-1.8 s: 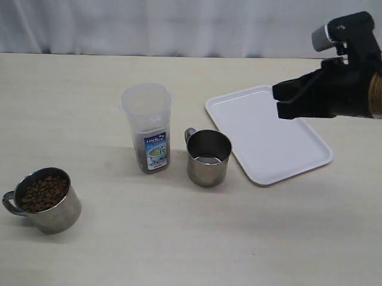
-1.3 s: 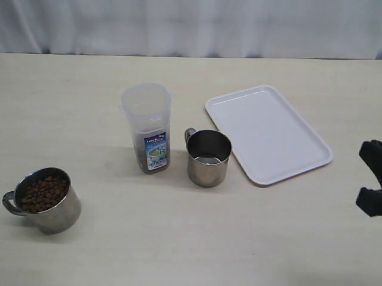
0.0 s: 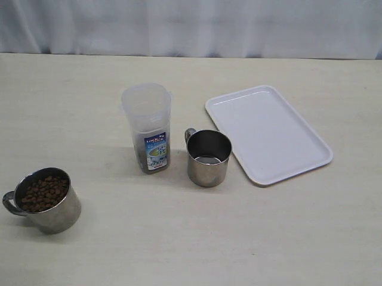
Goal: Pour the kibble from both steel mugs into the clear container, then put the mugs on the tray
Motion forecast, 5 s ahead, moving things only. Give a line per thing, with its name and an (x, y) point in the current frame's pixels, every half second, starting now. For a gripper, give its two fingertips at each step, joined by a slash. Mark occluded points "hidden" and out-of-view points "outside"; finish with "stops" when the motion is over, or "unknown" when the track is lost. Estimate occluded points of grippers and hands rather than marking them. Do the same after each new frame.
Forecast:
robot's left gripper: outside outside outside outside outside outside outside outside (37, 203)/(37, 203) (32, 219)/(69, 232) (26, 209)/(64, 222)

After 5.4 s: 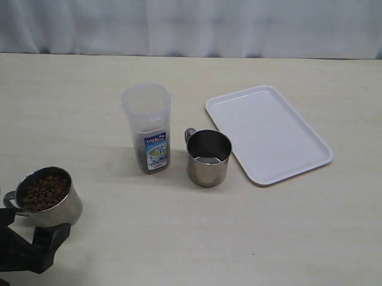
steel mug: (48, 198) (48, 199) (48, 199) (51, 197) (55, 192) (62, 180) (74, 175) (79, 179) (76, 177) stops
robot's left gripper: (22, 216)/(62, 226) (16, 196)/(57, 207) (22, 197)/(62, 212) (33, 190)/(71, 207) (50, 170)/(86, 186) (65, 150)/(98, 169) (77, 150)/(106, 171) (73, 165)/(101, 189) (77, 162)/(103, 185) (70, 157)/(97, 179) (68, 167)/(94, 192)

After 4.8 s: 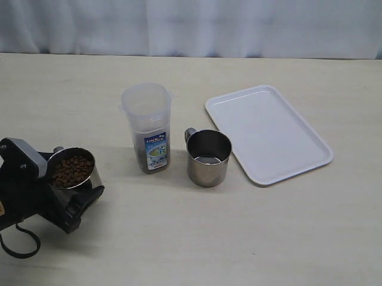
steel mug: (73, 177) (75, 179) (73, 176) (71, 170) (75, 161) (73, 148) (45, 155) (45, 165) (48, 154) (58, 106) (74, 79)
robot's left gripper: (72, 162)/(98, 185) (64, 176)/(91, 200) (61, 175)/(89, 194) (68, 163)/(92, 180) (74, 156)/(96, 177) (72, 138)/(96, 161) (39, 146)/(69, 161) (30, 164)/(62, 173) (39, 157)/(70, 169) (53, 102)/(87, 122) (46, 55)/(85, 84)

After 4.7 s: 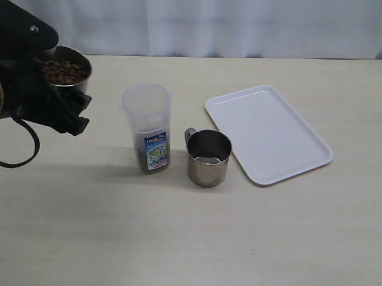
steel mug: (63, 80) (84, 77) (101, 75) (105, 71) (107, 67) (109, 62) (111, 58) (113, 56) (114, 53) (115, 52) (117, 50)
robot's left gripper: (43, 72)/(80, 95) (58, 60)/(94, 89) (80, 56)/(112, 86) (86, 50)/(115, 83) (89, 42)/(115, 79) (95, 39)/(115, 78) (99, 35)/(113, 76) (100, 40)/(111, 80) (109, 29)/(116, 70) (110, 27)/(110, 67) (116, 30)/(113, 69)

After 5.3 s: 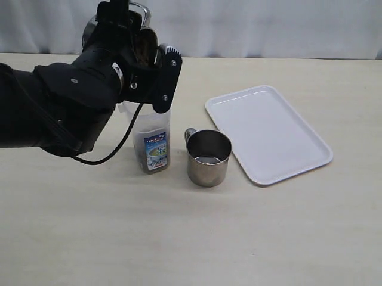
steel mug: (119, 48) (115, 43) (117, 42) (119, 41) (121, 41) (124, 41) (126, 42) (127, 40) (126, 43) (121, 44) (117, 50)
robot's left gripper: (125, 25)/(118, 64) (122, 24)/(110, 61) (130, 26)/(111, 60) (131, 27)/(108, 58) (140, 31)/(113, 59) (144, 30)/(113, 55) (145, 34)/(113, 56) (149, 32)/(113, 52) (144, 35)/(108, 55) (142, 39)/(107, 59) (138, 38)/(109, 66)

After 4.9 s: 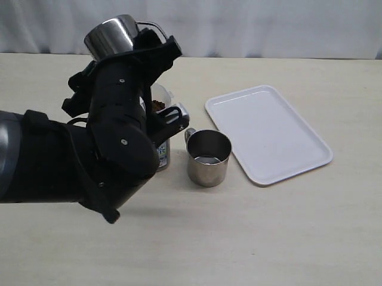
steel mug: (118, 49) (106, 61) (92, 54) (94, 37) (255, 19) (303, 73) (298, 83) (293, 93) (287, 95) (282, 92) (277, 93)
robot's left gripper: (140, 41)/(107, 64) (104, 38)/(108, 81) (89, 52)/(109, 89) (100, 15)/(130, 52) (261, 3)/(289, 35) (297, 70)/(324, 90) (292, 85)/(319, 102) (289, 92)/(314, 107) (281, 90)/(306, 104) (270, 85)/(293, 99) (263, 93)/(286, 107)

